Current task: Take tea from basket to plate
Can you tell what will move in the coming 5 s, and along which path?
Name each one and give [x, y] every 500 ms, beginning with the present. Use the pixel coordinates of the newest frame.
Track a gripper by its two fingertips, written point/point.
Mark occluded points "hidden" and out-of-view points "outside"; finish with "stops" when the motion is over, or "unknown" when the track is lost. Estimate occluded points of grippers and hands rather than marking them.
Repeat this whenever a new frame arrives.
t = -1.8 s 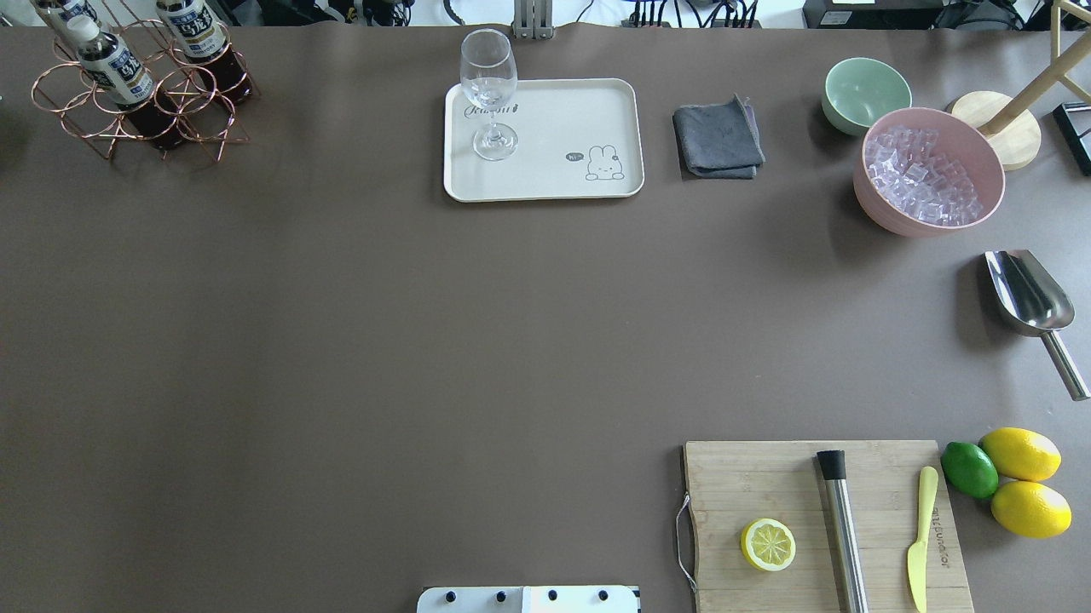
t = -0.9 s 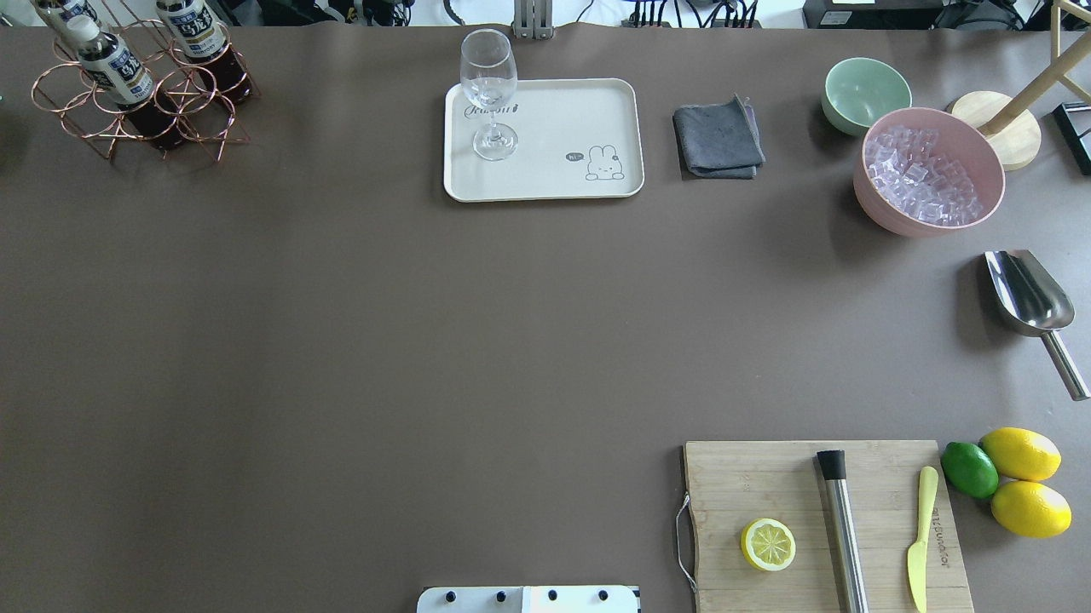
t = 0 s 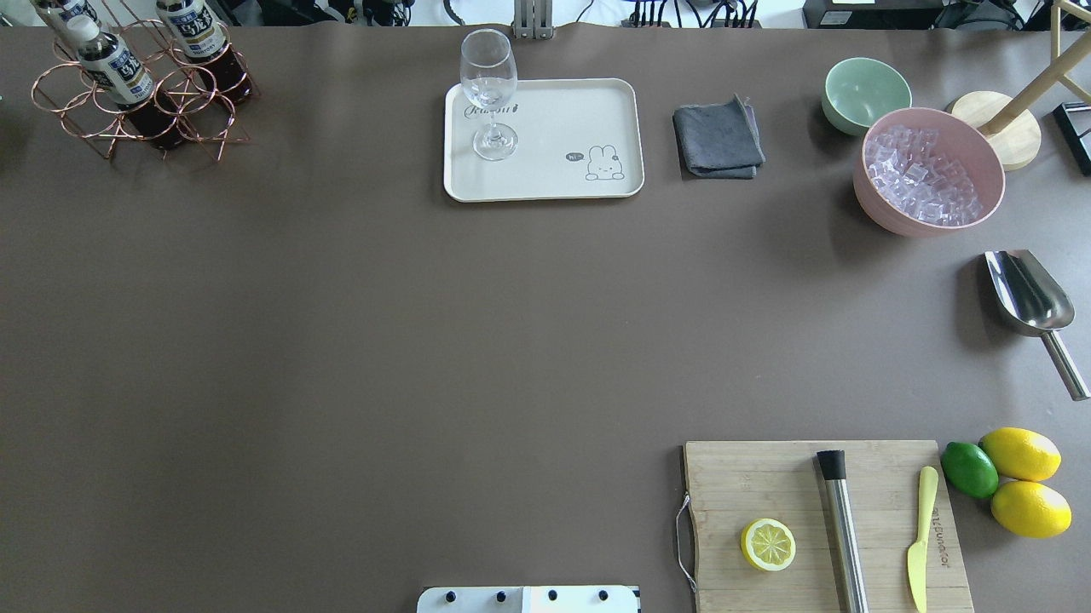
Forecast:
robot's right gripper: outside outside outside outside [1020, 218]/outside [994, 209]/[1070, 213] [973, 212]/[1050, 219] [949, 204]/[1026, 214] [942, 204]/[1018, 214] stops

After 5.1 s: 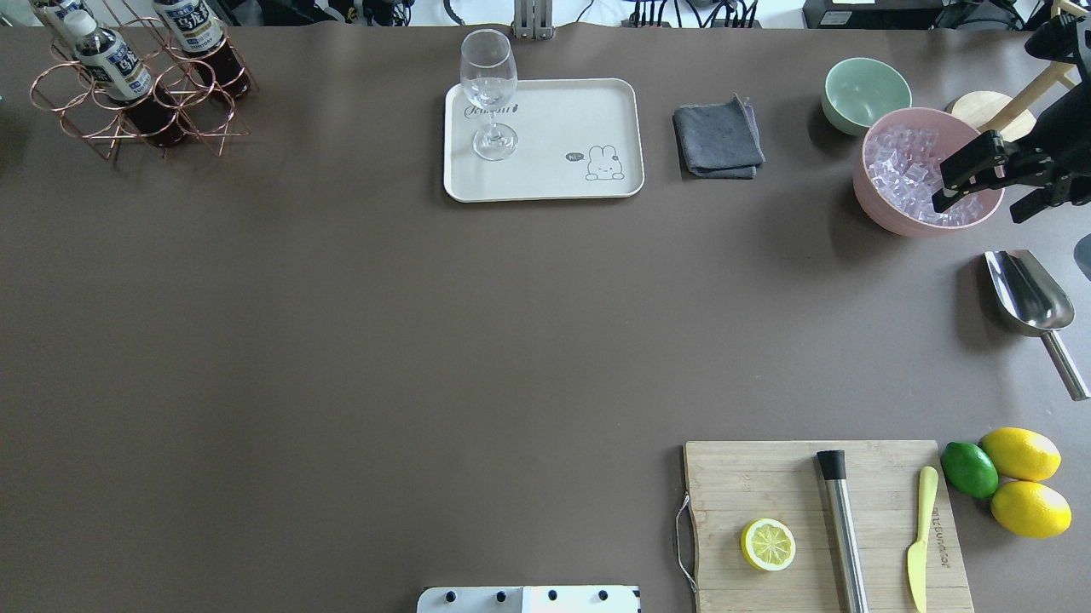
copper wire basket: [140, 80] [108, 59] [122, 102] [178, 126] [241, 153] [328, 191] [411, 232] [487, 280] [505, 300] [523, 328] [522, 318]
tea bottle with white cap: [201, 36] [177, 15] [185, 51] [238, 65] [300, 87] [392, 132] [479, 180] [558, 232] [578, 254] [593, 278] [590, 268]
tea bottle with white cap: [124, 80] [90, 55] [101, 102] [162, 127] [230, 157] [318, 202] [404, 250] [483, 304] [503, 324] [522, 348] [521, 340]
tea bottle with white cap: [80, 34] [39, 25] [45, 75] [93, 94] [151, 116] [246, 148] [336, 186] [415, 238] [434, 254] [453, 283] [451, 274]
robot's left gripper: outside outside outside outside outside [268, 55]/[269, 76] [393, 113]/[394, 135] [446, 167]/[446, 188] [482, 204]/[484, 225] stops
robot's right gripper: [934, 209]/[1010, 218] [930, 209]/[1005, 217] [926, 211]/[1001, 218] [927, 211]/[1002, 218] [928, 209]/[1004, 217] [929, 209]/[1005, 217] [930, 210]/[1005, 218] [930, 210]/[1005, 218] [930, 210]/[1005, 218] [921, 212]/[996, 220] [848, 189]/[924, 206]

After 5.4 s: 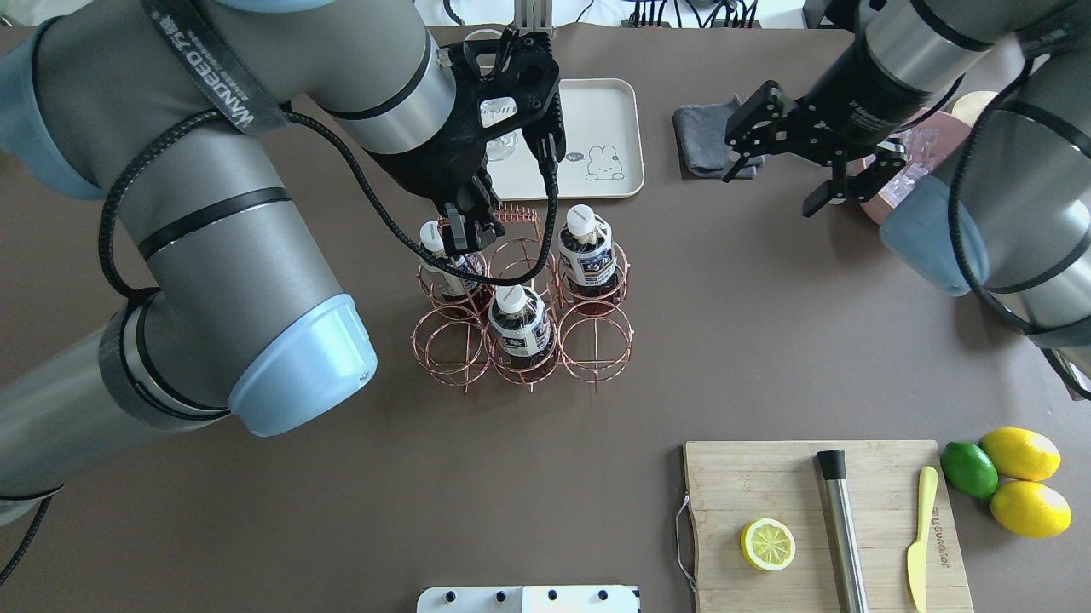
copper wire basket: [522, 310] [519, 312] [516, 313] [516, 313] [517, 313] [518, 312] [518, 312] [517, 312] [522, 291] [508, 272] [480, 259]
tea bottle with white cap: [588, 261] [590, 266] [592, 271] [592, 271] [589, 269] [589, 266] [594, 263] [616, 208] [615, 124] [616, 98] [624, 99]
tea bottle with white cap: [520, 334] [516, 335] [513, 335] [513, 335] [515, 335] [516, 334] [515, 334] [514, 334] [519, 313] [504, 294] [475, 281]
tea bottle with white cap: [450, 267] [452, 265] [453, 262] [453, 262] [454, 262] [455, 262] [454, 262] [453, 262] [453, 247] [434, 231] [403, 218]
robot's left gripper: [487, 210]/[488, 230] [488, 209]/[490, 229] [488, 210]/[490, 229] [489, 209]/[490, 229] [490, 209]/[492, 229] [490, 209]/[492, 228] [490, 209]/[492, 229] [489, 210]/[491, 229] [482, 192]/[484, 212] [456, 153]/[459, 174] [384, 140]/[387, 161]
robot's right gripper: [721, 178]/[797, 209] [595, 199]/[669, 237] [553, 207]/[616, 239] [545, 210]/[597, 236] [546, 221]/[592, 243] [560, 229]/[587, 243] [579, 201]/[607, 217] [610, 123]/[640, 145] [606, 62]/[636, 83] [611, 34]/[637, 50] [617, 59]/[641, 73]

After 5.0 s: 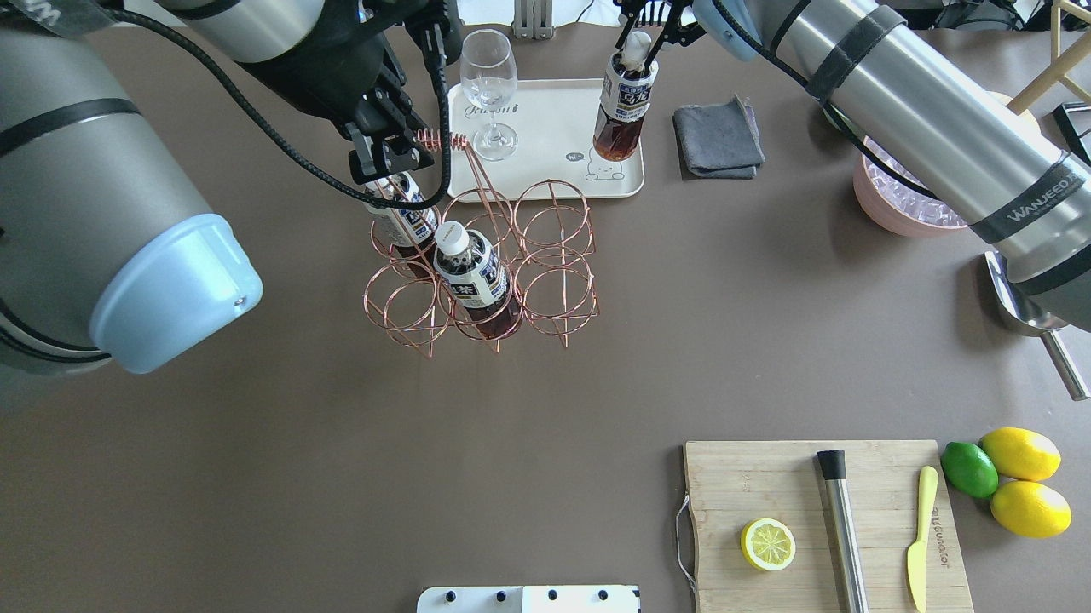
copper wire basket: [482, 259] [402, 244] [348, 204] [154, 102] [110, 80] [95, 63] [99, 55] [110, 58] [118, 63] [123, 79] [126, 87]
tea bottle with white cap: [624, 99] [612, 113] [603, 114] stops
tea bottle with white cap: [477, 281] [395, 269] [336, 223] [138, 107] [84, 83] [66, 70] [71, 61] [88, 64] [96, 69] [101, 86] [104, 98]
tea bottle with white cap: [406, 218] [311, 211] [245, 176] [50, 85] [17, 66] [7, 40] [14, 24] [34, 23] [45, 24] [63, 33] [74, 36]
robot's left gripper: [387, 140]/[389, 161] [293, 110]/[297, 132] [145, 33]/[154, 54] outside outside outside outside outside outside outside outside
robot's right gripper: [617, 59]/[641, 72] [605, 68]/[629, 80] [595, 73]/[619, 83] [586, 65]/[622, 82] [599, 60]/[666, 91] [774, 159]/[841, 181] [1032, 274]/outside outside outside outside outside

